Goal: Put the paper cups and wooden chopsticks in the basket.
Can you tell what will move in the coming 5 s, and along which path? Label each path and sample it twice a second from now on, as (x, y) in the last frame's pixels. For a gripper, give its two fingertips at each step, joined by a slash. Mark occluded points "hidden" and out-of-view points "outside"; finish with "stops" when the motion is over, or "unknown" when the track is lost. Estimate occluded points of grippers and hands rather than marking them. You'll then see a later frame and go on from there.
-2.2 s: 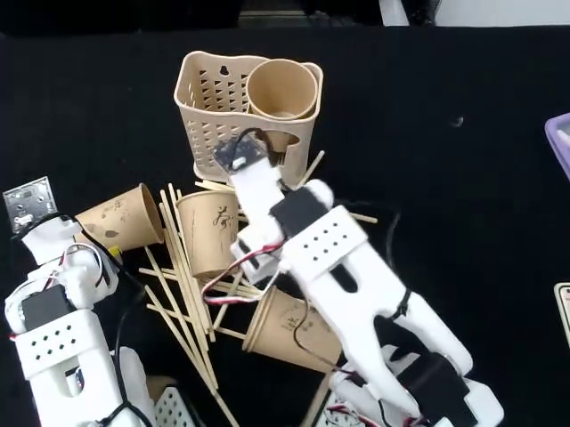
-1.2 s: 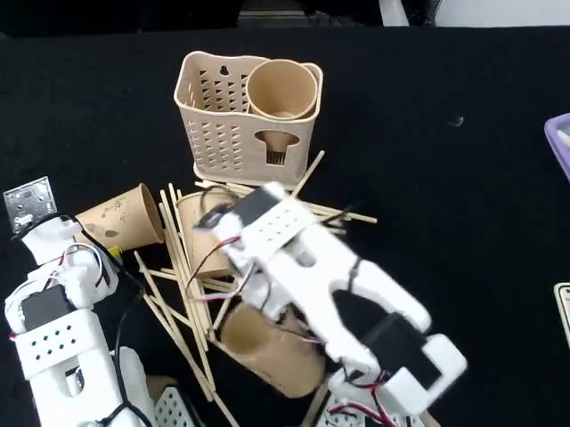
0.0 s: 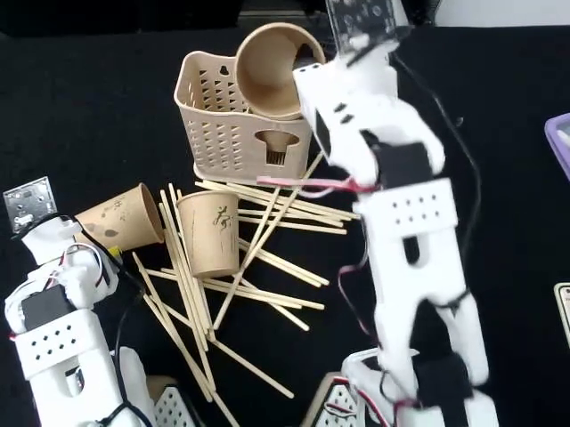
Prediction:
brown paper cup: (280, 72) (285, 77) (285, 82) (283, 87) stops
brown paper cup: (210, 233) (210, 233) (210, 233) (210, 233) (210, 233) (211, 234) (210, 230) (221, 197) (271, 123) (306, 60) (297, 60)
wooden chopstick: (247, 258) (247, 258) (247, 258) (247, 258) (247, 258) (247, 260) (248, 263) (252, 270) stops
wooden chopstick: (242, 288) (242, 288) (242, 288) (242, 288) (242, 289) (242, 290) (241, 294) (239, 302) stops
right gripper: (304, 50)/(318, 50) (311, 64)/(326, 63) (286, 111)/(303, 101) (240, 181)/(260, 158) (211, 222)/(231, 193) (209, 220)/(224, 199) (207, 215)/(218, 201) (223, 190)/(234, 180) (275, 123)/(286, 111) (311, 57)/(322, 44) (304, 57)/(316, 44)

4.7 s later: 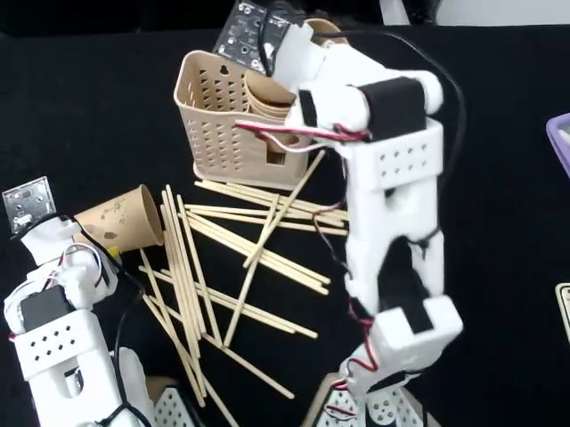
brown paper cup: (281, 91) (281, 89) (281, 90) (283, 80) (281, 69) (280, 93) stops
brown paper cup: (298, 62) (296, 59) (300, 59) (298, 50) (292, 39) (281, 78) (280, 84) stops
brown paper cup: (119, 223) (119, 223) (119, 223) (119, 223) (119, 223) (119, 223) (119, 223) (119, 223) (119, 223) (119, 223) (98, 231)
beige plastic basket: (248, 119) (248, 117) (248, 118) (249, 113) (248, 108) (247, 120) stops
left gripper: (107, 258)/(116, 252) (107, 258)/(116, 252) (107, 258)/(116, 252) (107, 258)/(116, 252) (107, 258)/(116, 252) (107, 258)/(116, 252) (107, 258)/(116, 252) (78, 231)/(98, 223) (82, 204)/(122, 195) (108, 207)/(150, 204) (75, 211)/(103, 206)
right gripper: (305, 59)/(317, 46) (304, 55)/(315, 43) (308, 55)/(320, 43) (307, 53)/(318, 41) (299, 50)/(312, 37) (281, 77)/(313, 52) (286, 79)/(317, 54) (317, 145)/(346, 125) (322, 232)/(344, 218) (313, 265)/(331, 252) (313, 267)/(331, 254)

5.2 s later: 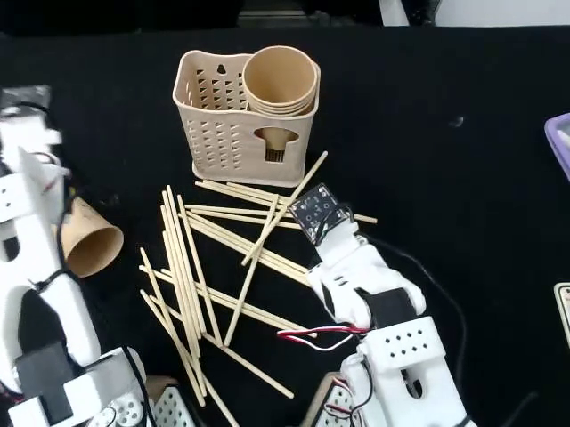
brown paper cup: (84, 237) (84, 237) (76, 224) (68, 211) (77, 86) (217, 48) (251, 71) (274, 83) (281, 81) stops
left gripper: (49, 209)/(69, 200) (52, 221)/(87, 224) (48, 213)/(71, 217) (45, 206)/(55, 209) (37, 93)/(48, 93) (175, 46)/(185, 44) (216, 69)/(226, 68) (240, 77)/(257, 75) (239, 64)/(273, 57) (203, 59)/(240, 56) (71, 89)/(110, 85)
right gripper: (313, 267)/(331, 254) (313, 267)/(331, 254) (313, 267)/(331, 254) (313, 267)/(331, 254) (312, 262)/(331, 251) (310, 260)/(330, 250) (310, 260)/(330, 250) (310, 260)/(330, 250) (310, 260)/(330, 250) (310, 262)/(330, 252) (296, 274)/(313, 262)

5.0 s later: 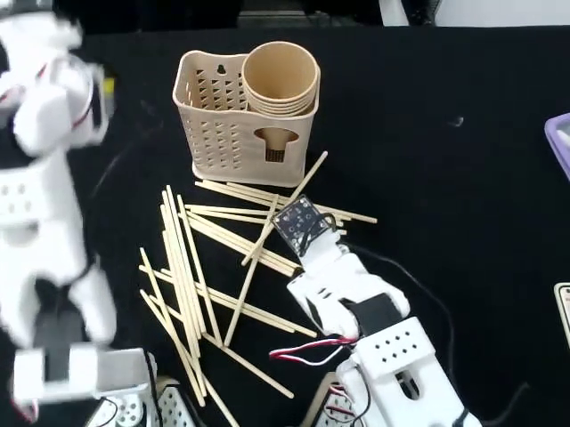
wooden chopstick: (252, 270) (252, 270) (252, 269) (248, 267) (237, 279) (232, 282) stops
wooden chopstick: (199, 270) (199, 270) (200, 271) (199, 276) (194, 285) (191, 288) stops
wooden chopstick: (186, 259) (186, 259) (186, 257) (185, 249) (180, 251) stops
wooden chopstick: (182, 269) (182, 269) (180, 269) (169, 271) (143, 263) (133, 262) (126, 262) (115, 264) (107, 265) stops
wooden chopstick: (180, 282) (180, 282) (178, 281) (171, 277) (160, 264) (154, 267) (149, 275) stops
wooden chopstick: (184, 313) (184, 313) (183, 314) (175, 315) (164, 303) (160, 302) (157, 304) stops
wooden chopstick: (172, 326) (172, 326) (172, 327) (169, 324) (161, 309) (157, 307) stops
wooden chopstick: (239, 302) (239, 302) (238, 305) (230, 318) (212, 332) stops
wooden chopstick: (217, 299) (217, 299) (216, 301) (209, 313) (195, 324) (192, 326) stops
wooden chopstick: (221, 347) (221, 347) (221, 347) (219, 349) (207, 358) stops
left gripper: (71, 89)/(110, 85) (116, 236)/(154, 233) (149, 272)/(184, 265) (152, 273)/(177, 267) (133, 261)/(148, 254) (124, 255)/(137, 248) (117, 252)/(129, 244) (111, 250)/(137, 225) (99, 228)/(131, 200) (83, 221)/(112, 197) (96, 224)/(126, 204)

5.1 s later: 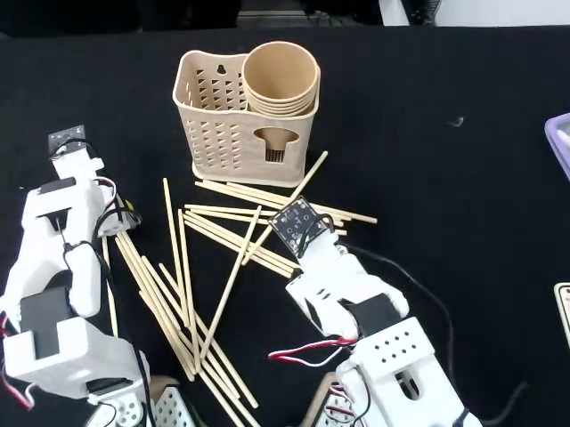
wooden chopstick: (107, 262) (110, 257) (112, 255) (114, 254) (116, 270) (116, 267) (107, 249) (103, 217) (104, 206) (106, 200) (107, 197)
wooden chopstick: (147, 278) (147, 275) (137, 274) (127, 274) (129, 288) (131, 288) (120, 270) (110, 227) (107, 213) (107, 206) (107, 203)
wooden chopstick: (156, 304) (159, 302) (155, 303) (152, 304) (168, 301) stops
wooden chopstick: (154, 309) (155, 308) (152, 309) (150, 310) (164, 303) stops
wooden chopstick: (203, 360) (203, 360) (194, 363) (184, 366) (190, 359) stops
wooden chopstick: (192, 360) (192, 360) (186, 365) (179, 370) (177, 372) (177, 372) (171, 373) stops
left gripper: (100, 224)/(130, 206) (100, 221)/(127, 198) (92, 216)/(111, 202) (85, 212)/(95, 206) (78, 228)/(90, 222) (91, 231)/(102, 227) (85, 218)/(95, 213) (57, 167)/(68, 162) (59, 161)/(70, 156) (69, 167)/(81, 161) (75, 173)/(87, 167)

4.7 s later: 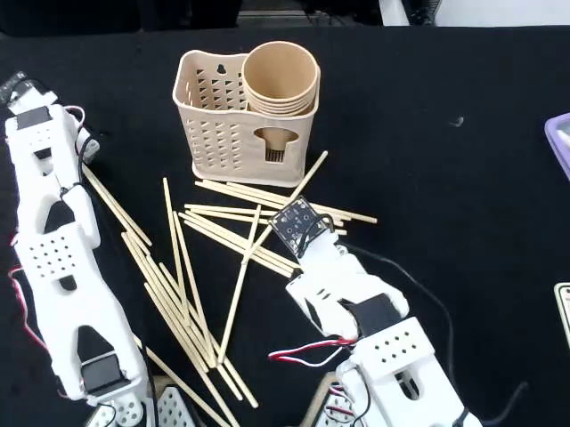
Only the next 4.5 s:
wooden chopstick: (107, 197) (107, 197) (105, 199) (98, 190) (76, 175) (64, 170) stops
wooden chopstick: (107, 203) (107, 203) (105, 205) (100, 198) (46, 229) (12, 254) (12, 254) (18, 237) (52, 155) (86, 74)
left gripper: (73, 169)/(85, 163) (77, 175)/(88, 170) (82, 181)/(94, 175) (78, 169)/(89, 164) (44, 124)/(56, 118) (21, 143)/(34, 137) (14, 208)/(26, 203) (13, 239)/(22, 233) (45, 153)/(55, 145) (76, 67)/(87, 57)

